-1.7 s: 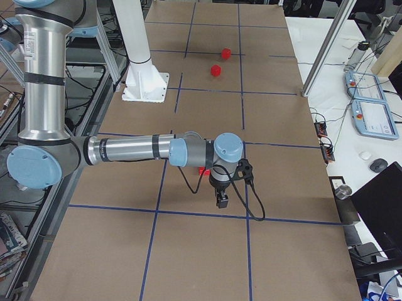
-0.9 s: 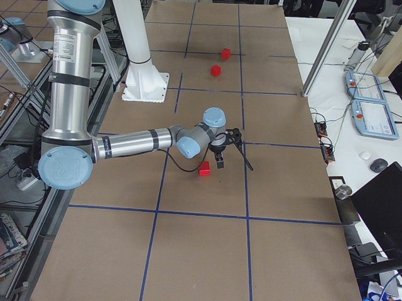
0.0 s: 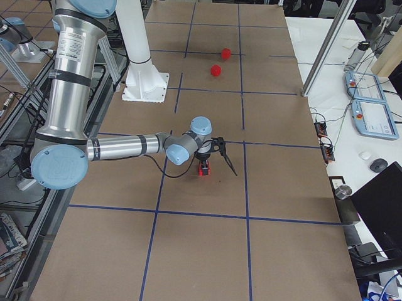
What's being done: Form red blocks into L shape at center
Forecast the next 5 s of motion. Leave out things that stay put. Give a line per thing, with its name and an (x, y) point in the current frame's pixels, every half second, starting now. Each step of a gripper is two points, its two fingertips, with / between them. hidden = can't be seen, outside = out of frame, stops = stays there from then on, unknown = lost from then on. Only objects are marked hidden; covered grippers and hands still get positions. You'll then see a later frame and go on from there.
red cube block: (204, 169) (206, 163) (218, 138) (220, 114) (220, 91) (217, 88) (214, 87) (215, 87) hidden hidden hidden
robot's left gripper: outside/(215, 4) outside/(215, 4) outside/(215, 4) outside/(215, 4) outside/(215, 4) outside/(215, 4) outside/(215, 4) outside/(215, 4) outside/(216, 4) outside/(225, 2) outside/(231, 5)
robot's right gripper: (202, 159)/(205, 174) (202, 161)/(204, 170) (215, 135)/(217, 143) (220, 100)/(221, 107) (219, 87)/(219, 93) (215, 86)/(215, 91) (213, 85)/(213, 90) (213, 83)/(212, 91) (218, 78)/(217, 88) (232, 82)/(233, 92) (250, 106)/(255, 117)

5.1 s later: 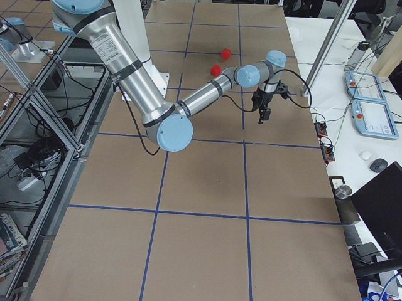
red cube block: (215, 70) (215, 70) (215, 70) (215, 70) (215, 70) (218, 69) (221, 68) (223, 67) (229, 72) (229, 79) (227, 86)
robot's left gripper: (236, 2)/(232, 7) (237, 21)/(230, 25) (233, 39)/(223, 43) (225, 56)/(216, 61) (222, 63)/(214, 68) (218, 68)/(210, 73) (217, 73)/(212, 76) (222, 70)/(219, 74) (229, 74)/(228, 78) (231, 82)/(231, 87) (226, 86)/(226, 91)
robot's right gripper: (254, 113)/(260, 125) (249, 149)/(260, 164) (217, 184)/(228, 204) (196, 200)/(205, 222) (192, 202)/(201, 224) stops

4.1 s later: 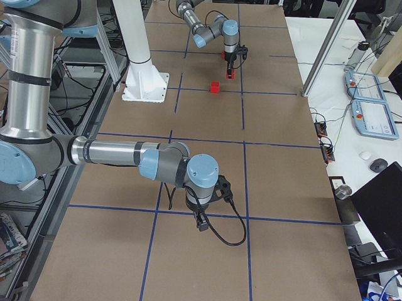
red cube block: (231, 73) (228, 81) (226, 86) (225, 87) stops
robot's left gripper: (230, 75)/(229, 80) (230, 83)/(230, 88) (226, 86)/(225, 91) (224, 87)/(224, 92) (222, 88)/(222, 93) (221, 88)/(221, 94) (221, 89)/(221, 94) (221, 89)/(221, 94) (221, 88)/(221, 94) (222, 85)/(222, 94) (226, 79)/(226, 87)

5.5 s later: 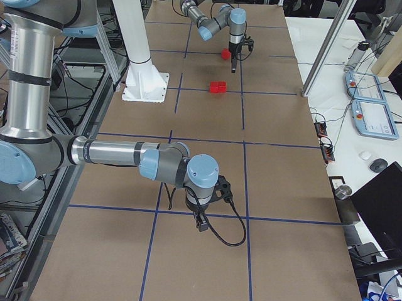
red cube block: (225, 53) (225, 53) (225, 53) (225, 54) (225, 54) (225, 55) (226, 56) (229, 58) (227, 63) (225, 69) (223, 75)
robot's left gripper: (232, 67)/(232, 74) (235, 49)/(232, 56) (235, 45)/(230, 51) (233, 47)/(228, 53) (228, 51)/(223, 57) (226, 54)/(222, 60) (226, 56)/(224, 60) (227, 58)/(229, 61) (224, 63)/(230, 65) (222, 69)/(230, 70) (218, 77)/(226, 78)

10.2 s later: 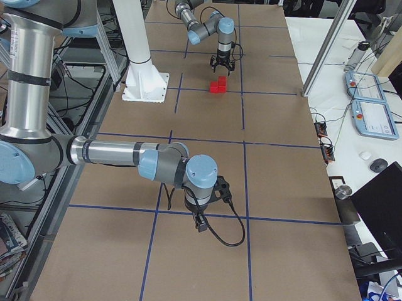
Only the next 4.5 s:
robot's left gripper: (214, 74)/(227, 77) (217, 55)/(228, 60) (223, 35)/(228, 42) (231, 8)/(230, 14) outside/(225, 1) outside/(220, 3) (222, 0)/(220, 4) (220, 1)/(218, 5) (216, 1)/(215, 6) (216, 2)/(214, 6)

